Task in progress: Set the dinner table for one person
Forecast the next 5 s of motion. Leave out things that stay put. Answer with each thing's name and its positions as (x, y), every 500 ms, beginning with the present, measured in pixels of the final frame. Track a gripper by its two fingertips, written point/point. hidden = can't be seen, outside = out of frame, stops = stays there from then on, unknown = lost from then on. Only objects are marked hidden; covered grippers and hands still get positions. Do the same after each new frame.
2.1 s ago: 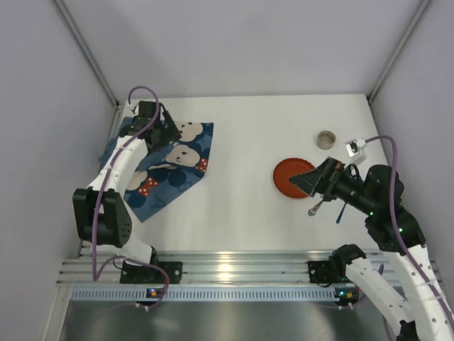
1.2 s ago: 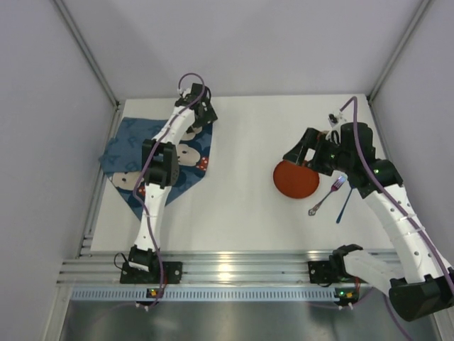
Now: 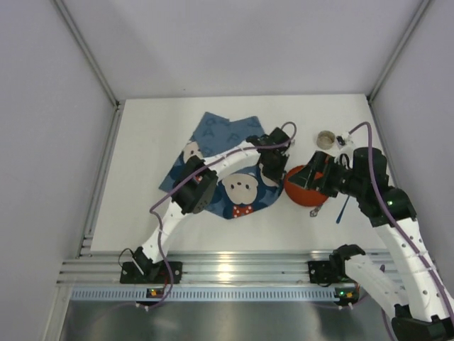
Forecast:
blue cartoon placemat: (223, 168) (238, 168) (238, 168) (238, 168) (239, 170) (238, 170) (237, 160) stops
red plate: (307, 186) (331, 200) (331, 200) (331, 200) (331, 200) (333, 200) (341, 202) stops
iridescent ornate fork: (328, 196) (340, 203) stops
robot's left gripper: (278, 181)/(279, 182) (245, 134)/(267, 131) (191, 143)/(210, 137) (197, 143)/(210, 140) (208, 148)/(208, 148) (195, 153)/(195, 153) (171, 160)/(171, 160) (158, 159)/(176, 148) (172, 165)/(191, 155) (177, 167)/(197, 158) (180, 164)/(199, 155)
robot's right gripper: (289, 178)/(308, 183) (286, 171)/(306, 177) (273, 136)/(292, 145) (272, 148)/(289, 158) (271, 157)/(273, 158) (287, 154)/(287, 154) (304, 147)/(304, 147) (305, 126)/(319, 136) (337, 127)/(351, 136) (328, 139)/(338, 145) (329, 144)/(330, 144)

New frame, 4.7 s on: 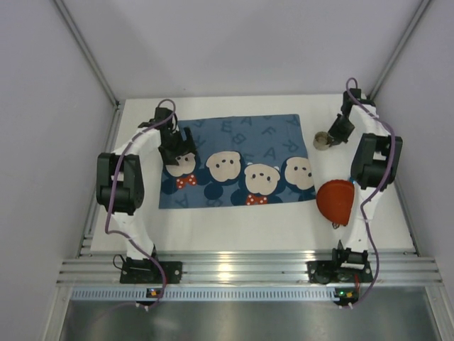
red plate: (341, 202) (341, 202) (341, 202) (341, 202) (341, 202) (341, 202) (341, 202) (340, 195) (324, 159) (259, 133) (225, 149)
small beige cup: (322, 141) (311, 135) (287, 129) (277, 126) (277, 126) (277, 126) (277, 126) (277, 126) (277, 126) hidden hidden
iridescent ornate fork: (340, 203) (340, 203) (340, 203) (340, 203) (340, 203) (340, 203) (340, 203) (340, 197) stops
robot's left gripper: (179, 164)/(198, 155) (180, 166)/(199, 158) (177, 169)/(196, 161) (177, 168)/(199, 161) (191, 186)/(214, 180) (200, 188)/(223, 184) (201, 194)/(223, 192) (201, 191)/(224, 190) (204, 193)/(227, 192) (199, 190)/(222, 188) (177, 203)/(202, 199)
robot's right gripper: (329, 146)/(329, 146) (310, 134)/(310, 134) (284, 123)/(284, 124) (281, 126)/(294, 130) (330, 153)/(344, 162) (357, 183)/(371, 196) (363, 202)/(376, 215) (357, 214)/(357, 214) (355, 183)/(355, 183) (273, 138)/(274, 138) (241, 155)/(241, 155)

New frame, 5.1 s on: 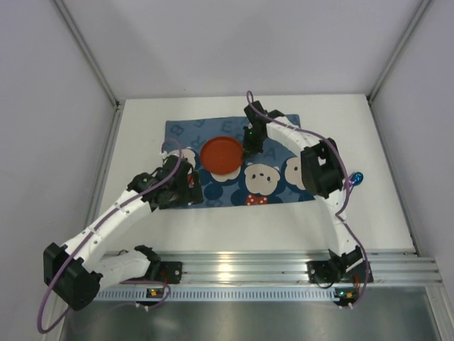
iridescent ornate fork: (339, 194) (339, 194) (339, 194) (339, 194) (339, 194) (339, 194) (333, 173) (300, 155) (295, 155) (283, 165) (199, 158)
robot's left gripper: (176, 204)/(201, 199) (180, 200)/(205, 197) (185, 197)/(210, 196) (188, 202)/(212, 201) (183, 206)/(207, 205) (180, 207)/(205, 206) (198, 190)/(222, 190) (254, 176)/(271, 177) (272, 177)/(285, 179) (280, 179)/(280, 179) (205, 177)/(205, 177)
robot's right gripper: (242, 158)/(243, 158) (246, 161)/(250, 162) (257, 147)/(278, 151) (328, 179)/(346, 190) (332, 189)/(343, 196) (343, 195)/(343, 195) (334, 178)/(334, 178) (303, 150)/(303, 150) (295, 151)/(296, 151) (285, 159)/(287, 161) (278, 149)/(295, 162)

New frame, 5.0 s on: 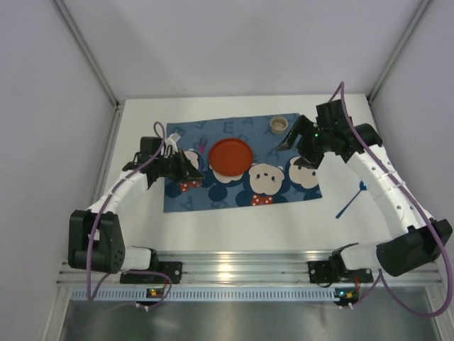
iridescent ornate fork: (198, 158) (191, 164) (186, 163) (181, 163) stops
blue spoon: (355, 197) (355, 197) (355, 197) (355, 197) (355, 197) (354, 197) (356, 187) (278, 159) (258, 167) stops
robot's left gripper: (205, 177)/(205, 177) (195, 175)/(195, 175) (185, 178)/(189, 175) (171, 181)/(187, 170) (174, 182)/(189, 171) (174, 185)/(190, 174) (172, 188)/(189, 177) (171, 190)/(188, 180) (165, 190)/(183, 181) (162, 190)/(181, 180) (159, 179)/(179, 170)
robot's right gripper: (278, 149)/(295, 162) (276, 154)/(293, 166) (293, 156)/(311, 166) (346, 169)/(369, 185) (349, 200)/(366, 211) (357, 190)/(362, 193) (361, 186)/(362, 186) (283, 132)/(283, 132) (258, 157)/(258, 157) (251, 157)/(266, 156) (260, 109)/(287, 109)

